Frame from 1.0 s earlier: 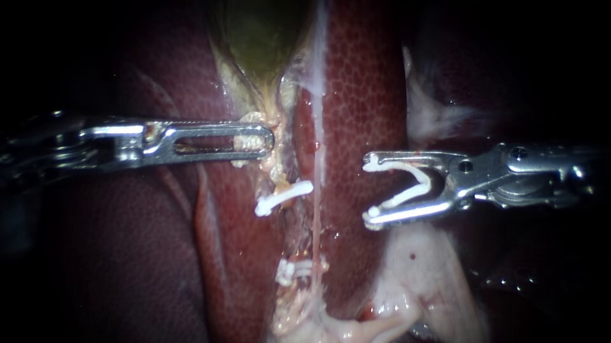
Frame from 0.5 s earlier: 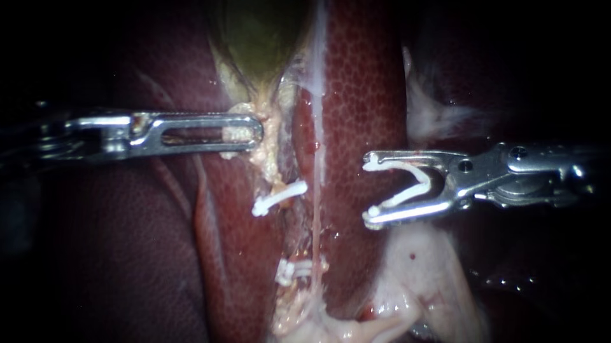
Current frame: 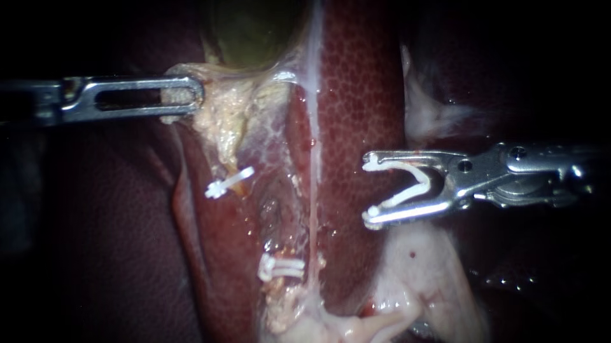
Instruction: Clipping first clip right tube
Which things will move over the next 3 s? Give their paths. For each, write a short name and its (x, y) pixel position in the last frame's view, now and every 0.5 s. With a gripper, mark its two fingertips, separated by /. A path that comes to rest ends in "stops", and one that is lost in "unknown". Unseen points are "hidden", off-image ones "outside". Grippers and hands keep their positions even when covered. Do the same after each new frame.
white surgical clip: (398, 186) (388, 191) (347, 220) (315, 250) (298, 257) (303, 258) (307, 258)
right gripper: (364, 157)/(364, 222) (355, 164)/(355, 227) (320, 196)/(318, 250) (289, 231)/(291, 276) (268, 244)/(277, 280) (274, 251)/(280, 273) (280, 257)/(283, 266)

